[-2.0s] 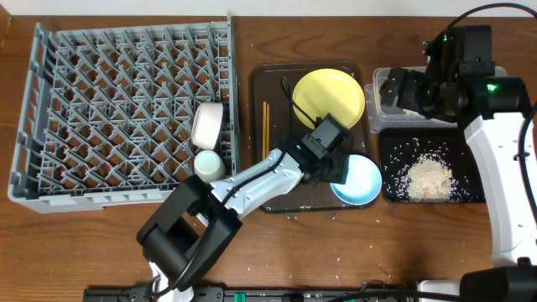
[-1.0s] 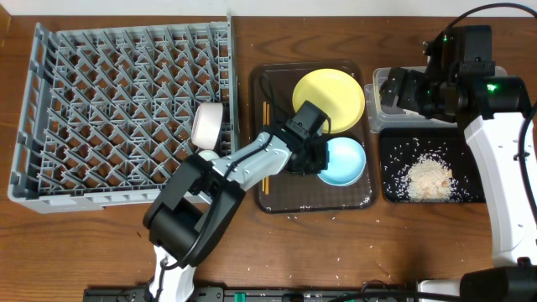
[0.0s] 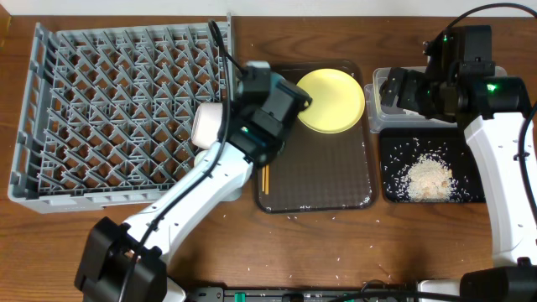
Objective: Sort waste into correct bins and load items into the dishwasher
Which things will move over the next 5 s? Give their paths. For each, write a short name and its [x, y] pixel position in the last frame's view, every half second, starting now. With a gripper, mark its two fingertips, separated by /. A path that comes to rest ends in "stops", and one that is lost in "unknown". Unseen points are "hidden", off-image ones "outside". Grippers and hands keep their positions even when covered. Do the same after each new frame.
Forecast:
light blue bowl: [263, 96] [187, 44] [175, 57] [182, 64] [195, 67] [205, 74] [208, 81] stops
left gripper: [256, 102]/[249, 105] [172, 60]/[168, 65] [160, 59]/[167, 70] [167, 63]/[173, 74] [180, 66]/[185, 78] [191, 70]/[196, 82] [203, 75]/[206, 89] [226, 81]/[225, 98] [269, 95]/[261, 107] [302, 109]/[290, 119] [314, 119]/[304, 131]

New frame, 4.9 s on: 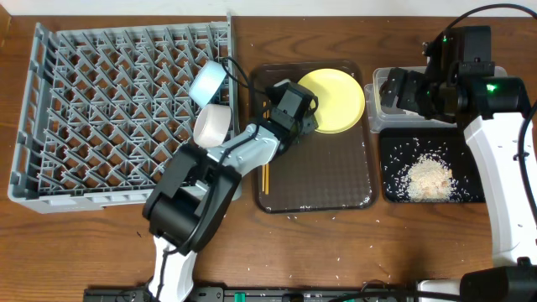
yellow plate: [328, 101] [329, 100] [328, 96] [327, 92] [326, 87] [266, 70] [206, 53] [167, 55] [149, 70] [159, 72] hidden
left gripper: [315, 119]/[304, 132] [313, 120]/[306, 128] [307, 114]/[302, 122] [301, 108]/[296, 115] [295, 101]/[290, 107] [241, 88]/[236, 95] [187, 76]/[182, 82] [157, 72]/[151, 76] [149, 74]/[142, 75] [164, 75]/[154, 78] [184, 82]/[165, 85]

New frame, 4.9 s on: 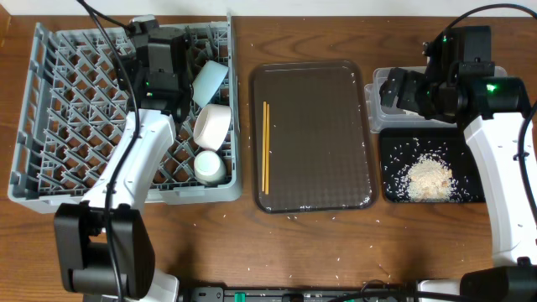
wooden chopstick: [268, 149] [268, 149] [268, 149] [268, 149] [268, 149] [278, 149] [290, 149] [303, 149] [302, 145] [298, 139] [260, 133]
left gripper: [169, 75]/[151, 79] [243, 106]/[222, 108] [303, 133]/[281, 133] [290, 144]/[270, 144] [285, 149]/[266, 149] [292, 151]/[276, 151] [299, 151]/[288, 151] [307, 152]/[300, 152] [305, 147]/[299, 147] [301, 141]/[294, 141] [264, 133]/[257, 133]

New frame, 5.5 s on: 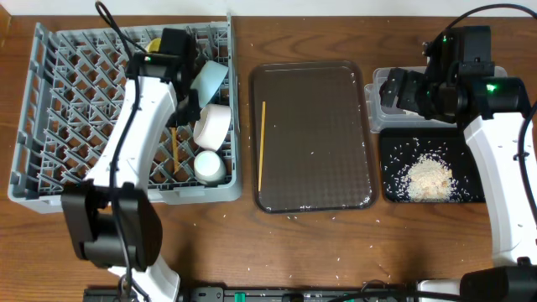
wooden chopstick: [173, 128] [186, 140] stops
wooden chopstick: [262, 147] [262, 147] [262, 147] [262, 147] [262, 147] [265, 147] [261, 141] [205, 132] [181, 132] [185, 136] [185, 136]
left gripper: [176, 122]/[169, 122] [196, 119]/[178, 119] [279, 136]/[263, 133] [273, 136]/[258, 133] [270, 140]/[258, 138] [269, 143]/[262, 142] [266, 134]/[259, 133] [209, 120]/[202, 120] [179, 121]/[165, 121] [174, 132]/[148, 133] [160, 139]/[121, 142]

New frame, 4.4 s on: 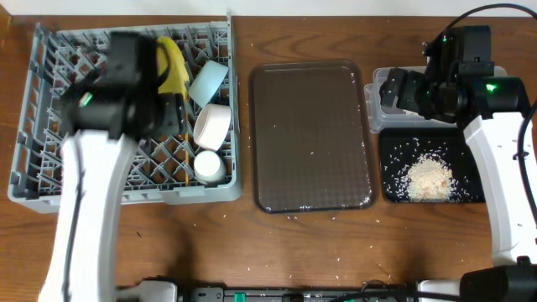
left gripper: [176, 131]/[154, 131] [163, 138]/[126, 140] [150, 145]/[99, 149] [141, 152]/[80, 158] [149, 159]/[92, 166] [158, 166]/[105, 174] [164, 172]/[115, 181] stops
right gripper: [383, 102]/[392, 72] [383, 102]/[392, 72] [383, 102]/[392, 72] [383, 102]/[392, 72] [383, 102]/[392, 72] [383, 102]/[392, 72] [385, 102]/[399, 75] [400, 102]/[438, 88] [409, 108]/[465, 105] [397, 139]/[450, 134] [386, 170]/[434, 164]

